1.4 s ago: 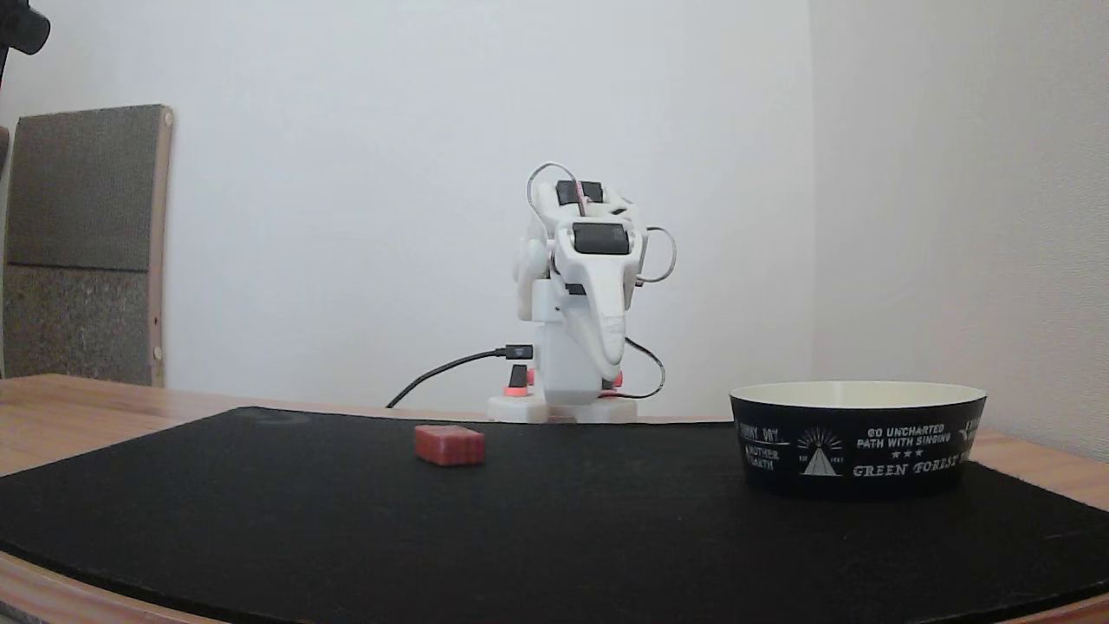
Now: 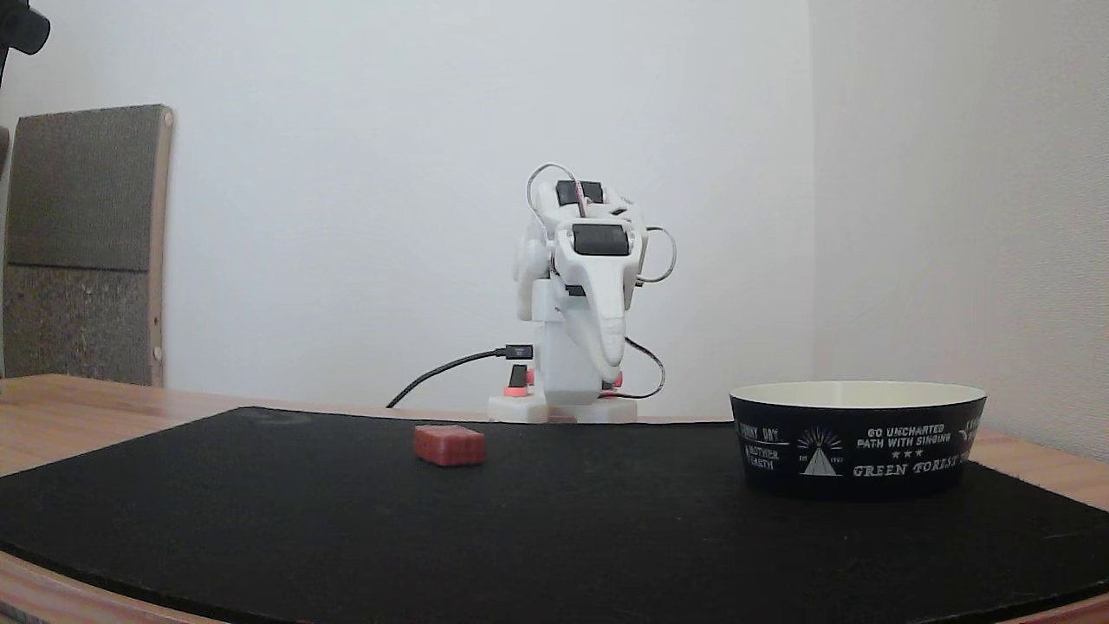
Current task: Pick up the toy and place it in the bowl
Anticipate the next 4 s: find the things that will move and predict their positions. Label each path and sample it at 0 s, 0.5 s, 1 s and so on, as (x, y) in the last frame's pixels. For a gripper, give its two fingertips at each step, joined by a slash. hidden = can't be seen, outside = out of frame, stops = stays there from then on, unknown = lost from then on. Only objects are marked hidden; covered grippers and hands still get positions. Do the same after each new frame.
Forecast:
red toy block: (449, 445) (449, 445) (449, 445) (449, 445) (449, 445) (468, 425) (500, 392) (753, 363) hidden
white robot gripper: (615, 362)/(612, 378) (562, 380)/(563, 390) (422, 358)/(487, 396) (349, 377)/(457, 413) (360, 438)/(470, 439) (401, 444)/(486, 431) (462, 412)/(506, 401) (770, 356)/(731, 379) (737, 284)/(712, 308)

